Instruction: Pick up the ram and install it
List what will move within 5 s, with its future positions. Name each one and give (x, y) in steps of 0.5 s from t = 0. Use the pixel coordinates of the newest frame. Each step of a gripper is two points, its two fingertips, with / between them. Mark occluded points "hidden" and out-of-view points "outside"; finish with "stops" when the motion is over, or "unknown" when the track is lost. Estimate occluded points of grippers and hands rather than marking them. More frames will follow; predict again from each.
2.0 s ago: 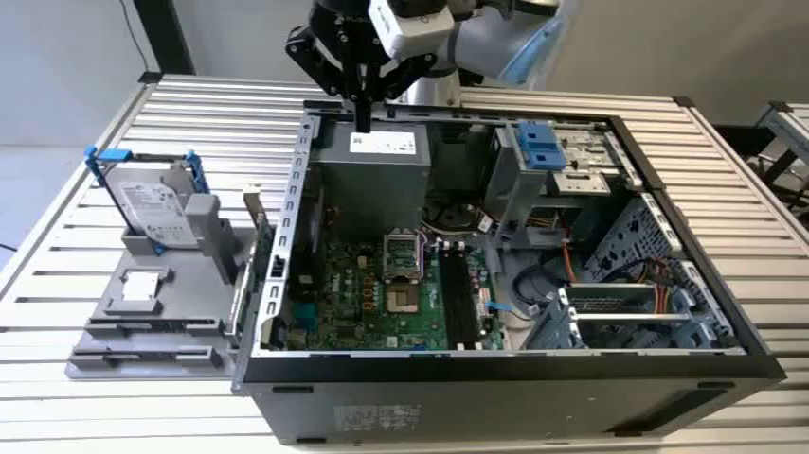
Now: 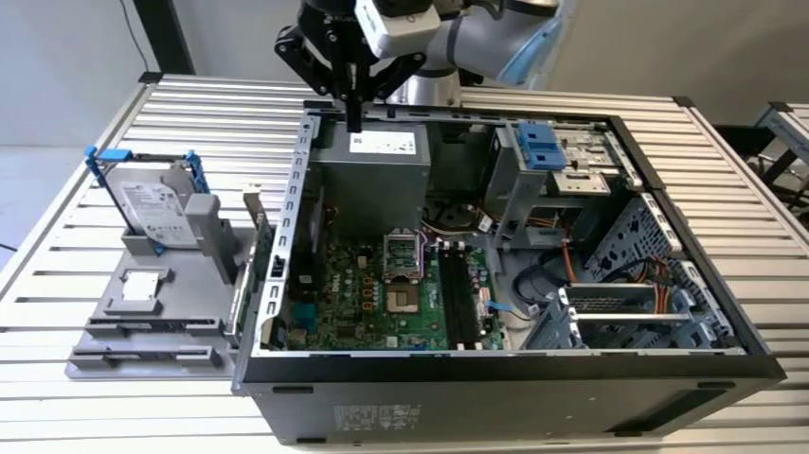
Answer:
gripper: (357, 128)/(357, 128) (349, 128)/(349, 128) (341, 127)/(341, 127) (332, 127)/(332, 127) (324, 127)/(324, 127) (316, 127)/(316, 127) (309, 126)/(309, 126) (301, 126)/(301, 126) (293, 126)/(293, 126) (285, 126)/(285, 126) (276, 125)/(276, 125)

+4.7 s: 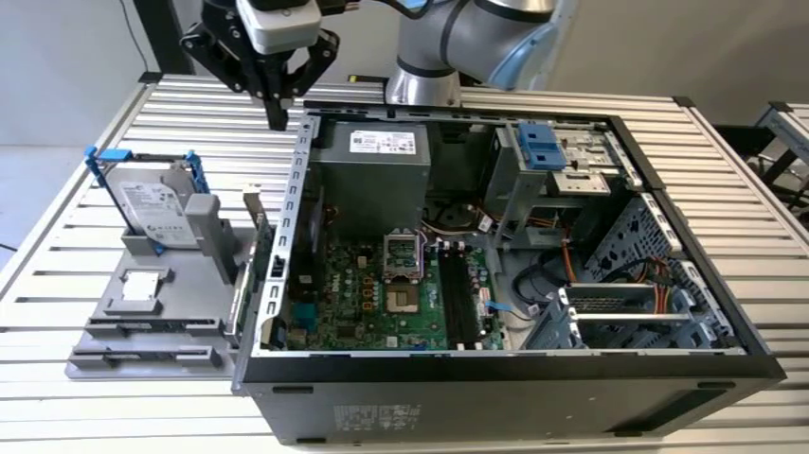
gripper: (282, 125)/(282, 125) (272, 125)/(272, 125) (263, 125)/(263, 125) (254, 125)/(254, 125) (244, 124)/(244, 124) (234, 124)/(234, 124) (223, 124)/(223, 124) (212, 123)/(212, 123) (201, 123)/(201, 123) (190, 122)/(190, 122) (176, 122)/(176, 122)

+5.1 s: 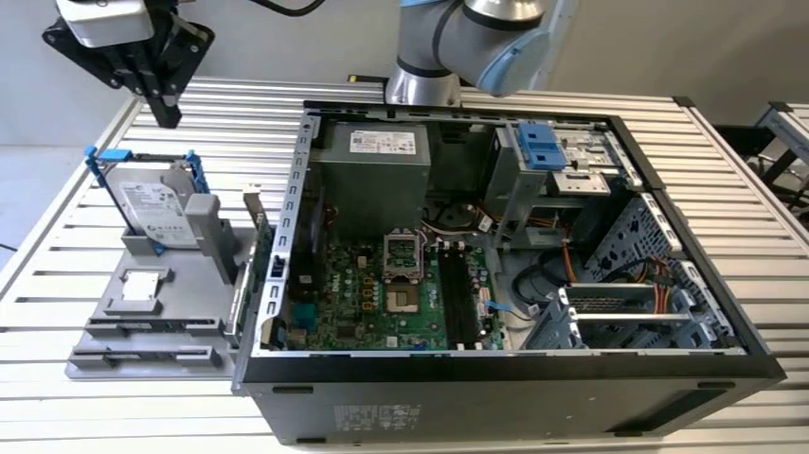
gripper: (172, 122)/(172, 122) (157, 121)/(157, 121) (137, 121)/(137, 121) (127, 120)/(127, 120) (125, 121)/(125, 121) (121, 125)/(121, 125) (115, 134)/(115, 134) (108, 143)/(108, 143) (101, 153)/(101, 153) (93, 163)/(93, 163) (85, 175)/(85, 175)

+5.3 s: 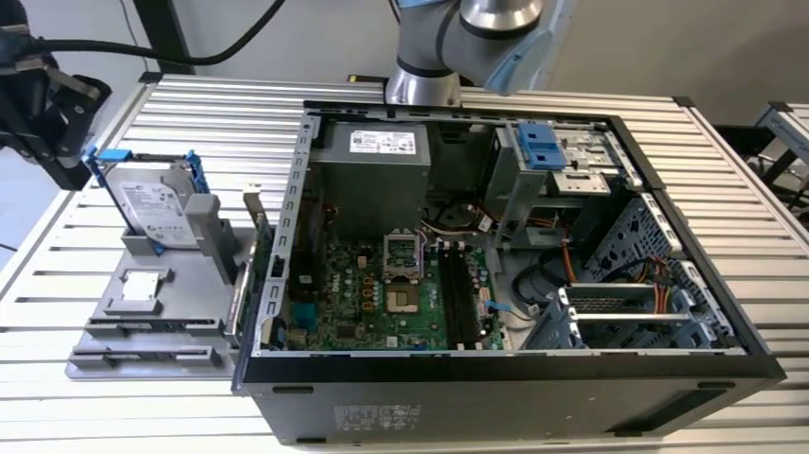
gripper: (79, 183)/(79, 183) (71, 192)/(71, 192) (62, 204)/(62, 204) (54, 217)/(54, 217) (51, 222)/(51, 222) stops

